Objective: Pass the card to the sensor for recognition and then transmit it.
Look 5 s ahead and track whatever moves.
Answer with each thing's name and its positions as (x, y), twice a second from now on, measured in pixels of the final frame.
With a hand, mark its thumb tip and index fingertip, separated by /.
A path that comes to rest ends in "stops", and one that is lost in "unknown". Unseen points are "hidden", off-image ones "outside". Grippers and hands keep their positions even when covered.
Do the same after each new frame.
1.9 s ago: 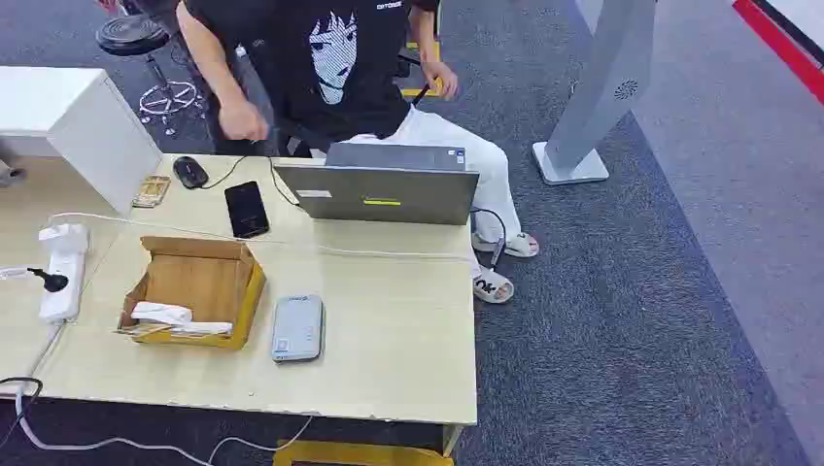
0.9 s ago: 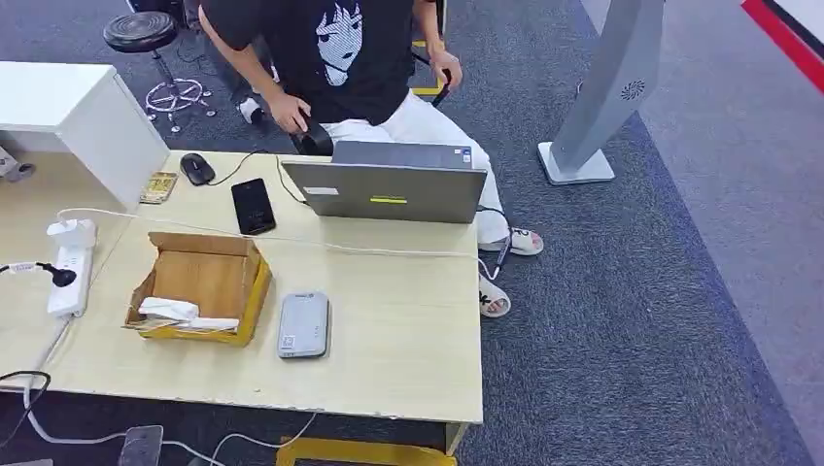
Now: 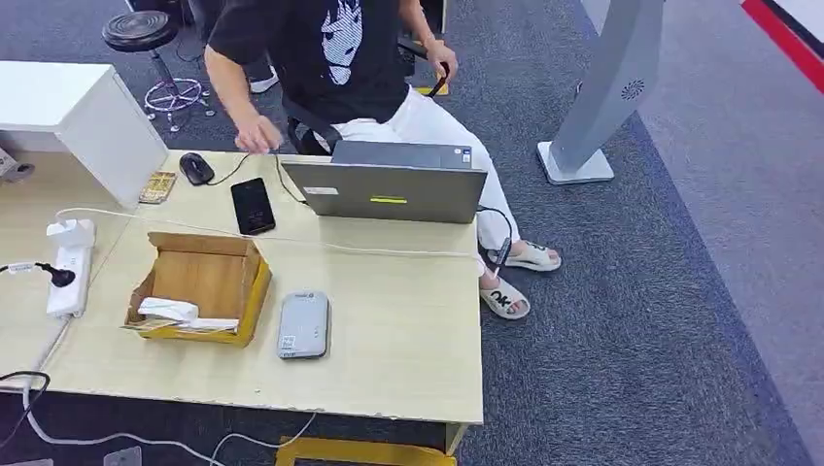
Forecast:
yellow cardboard box: (200, 288) (202, 282) (207, 270) stops
gold printed card: (158, 188) (158, 188) (158, 188) (158, 188) (163, 179) (186, 152) (226, 140) (308, 136) (389, 132) (260, 105) (224, 107)
human hand on the left: (279, 139) (218, 225) (228, 218) (193, 186) (174, 174) (187, 141) (228, 134) (305, 133) (382, 133) (260, 103) (222, 97)
five-fingered robot hand: outside outside outside outside outside (42, 402)/(0, 415) (15, 360)/(2, 364) (54, 320)/(9, 303) (93, 280)/(17, 241) (124, 250)/(47, 211) (166, 242)/(91, 196)

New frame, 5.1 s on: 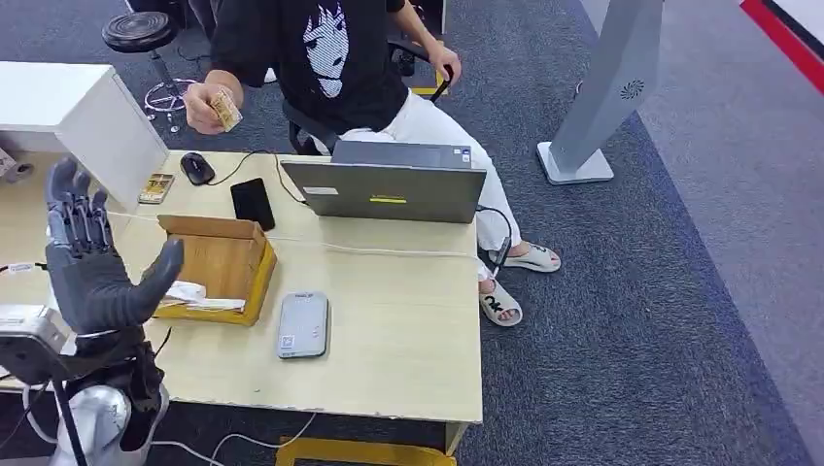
gold printed card: (224, 109) (225, 126) (225, 136) (201, 171) (177, 205) (153, 239) (148, 239) (135, 229) (131, 219) stops
human hand on the left: (221, 98) (216, 116) (214, 126) (195, 156) (177, 186) (158, 216) (153, 218) (143, 210) (276, 121) (327, 128) (379, 135)
five-fingered robot hand: (175, 241)/(100, 193) (201, 241)/(121, 144) (179, 233)/(98, 143) (172, 241)/(99, 146) (164, 249)/(100, 149) (157, 257)/(102, 152) (161, 251)/(102, 152) (151, 234)/(134, 189) (134, 221)/(136, 210) stops

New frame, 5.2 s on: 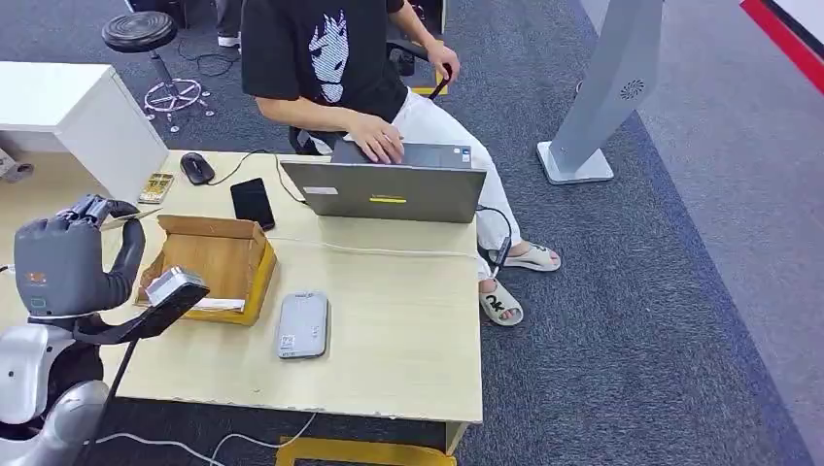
yellow cardboard box: (207, 270) (207, 270) (207, 270) (207, 270) (207, 270) (207, 270) (197, 270) stops
gold printed card: (131, 219) (141, 233) (157, 254) (166, 257) (184, 263) (198, 268) (209, 273) (221, 279) (234, 284) (244, 289) (250, 293)
gray card reader: (303, 324) (303, 324) (303, 324) (303, 324) (303, 324) (303, 324) (303, 324) (296, 325) (284, 325) (275, 328) (270, 332)
human hand on the left: (399, 138) (399, 137) (398, 136) (301, 168) (294, 168) (246, 196) (270, 230) (300, 249) (300, 267) (295, 255) (282, 196)
human hand on the right: (443, 77)/(451, 84) (443, 77)/(451, 84) (443, 77)/(451, 84) (405, 91)/(415, 102) (358, 104)/(362, 119) (392, 115)/(398, 126) (420, 122)/(428, 130) (427, 124)/(436, 132) stops
five-fingered robot hand: (134, 221)/(136, 210) (144, 234)/(148, 224) (160, 256)/(165, 246) (169, 260)/(174, 250) (187, 266)/(192, 255) (202, 272)/(207, 260) (216, 278)/(220, 266) (230, 284)/(234, 272) (243, 290)/(248, 277) (253, 295)/(258, 282) (258, 298)/(263, 284)

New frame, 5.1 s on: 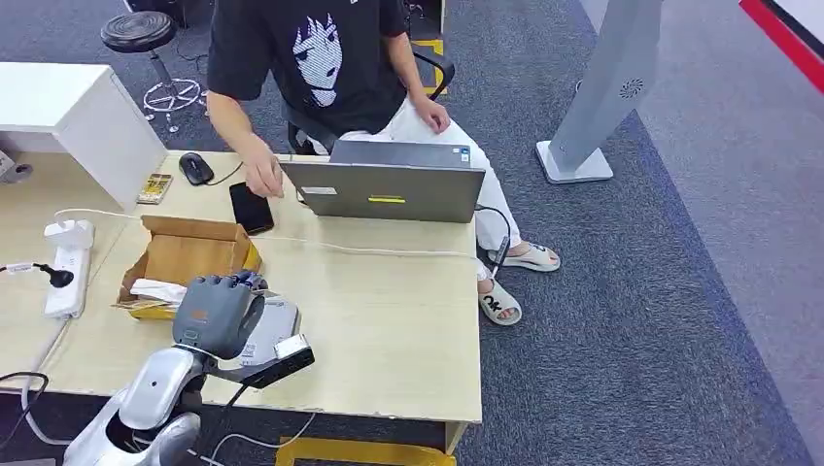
gold printed card: (251, 293) (255, 298) (256, 308) (247, 318) (235, 329) (225, 332) (219, 323) (215, 314) (211, 312) stops
human hand on the left: (279, 184) (222, 211) (207, 208) (235, 187) (272, 163) (297, 171) (300, 192) (297, 182) (297, 200) (303, 201) (301, 184)
human hand on the right: (427, 124)/(436, 133) (427, 119)/(436, 127) (427, 119)/(436, 127) (390, 119)/(397, 128) (343, 119)/(348, 129) (316, 134)/(320, 146) (316, 159)/(320, 173) (314, 161)/(317, 176) (318, 161)/(322, 176) (313, 161)/(319, 176) (311, 160)/(317, 176)
five-fingered robot hand: (259, 299)/(264, 284) (263, 303)/(268, 289) (264, 316)/(269, 301) (254, 327)/(259, 312) (243, 338)/(247, 321) (233, 341)/(237, 324) (227, 331)/(230, 315) (222, 323)/(224, 306) (218, 321)/(220, 304) stops

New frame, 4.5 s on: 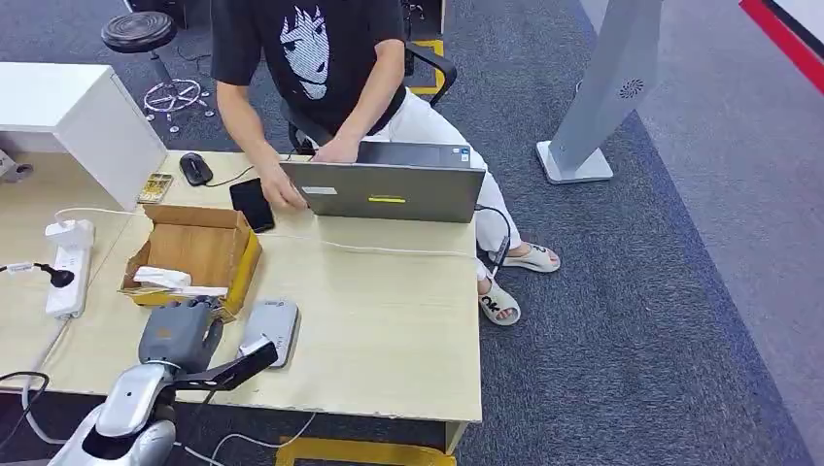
gold printed card: (211, 312) (213, 308) (217, 304) (224, 302) (236, 302) (257, 309) (270, 317) (273, 325) (252, 302) (207, 248) (190, 226)
human hand on the left: (303, 201) (301, 184) (299, 194) (293, 200) (295, 189) (299, 194) (292, 199) (294, 191) (297, 172) (258, 173) (208, 198)
five-fingered robot hand: (218, 321)/(220, 304) (219, 317)/(222, 300) (224, 313)/(227, 296) (231, 311)/(234, 294) (244, 311)/(246, 294) (264, 318)/(268, 300) (277, 326)/(282, 309) (281, 335)/(285, 317) (260, 312)/(263, 294) (215, 257)/(214, 240) (183, 229)/(176, 201)

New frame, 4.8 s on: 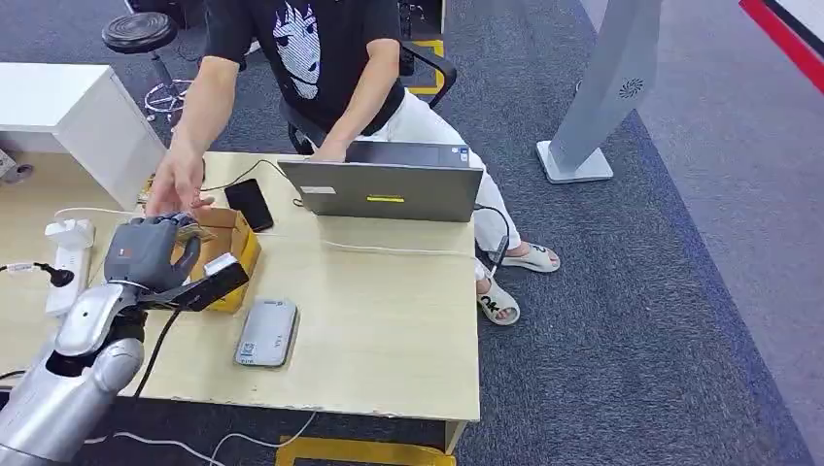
gold printed card: (191, 230) (190, 218) (190, 206) (189, 194) (188, 212) stops
black wired mouse: (191, 169) (189, 169) (188, 169) (187, 170) (175, 74) hidden hidden hidden (449, 57) (561, 85) (420, 53)
human hand on the left: (211, 201) (203, 194) (194, 188) (185, 182) (181, 81) hidden hidden hidden (451, 42) (565, 70) (423, 40)
five-fingered robot hand: (194, 239)/(193, 221) (165, 213)/(149, 169) (136, 187)/(106, 118) (107, 161)/(62, 66) (143, 189)/(111, 95) (182, 242)/(177, 149) (178, 283)/(190, 192) (149, 310)/(170, 222) (131, 325)/(154, 240) (135, 322)/(146, 240) (145, 319)/(147, 240)

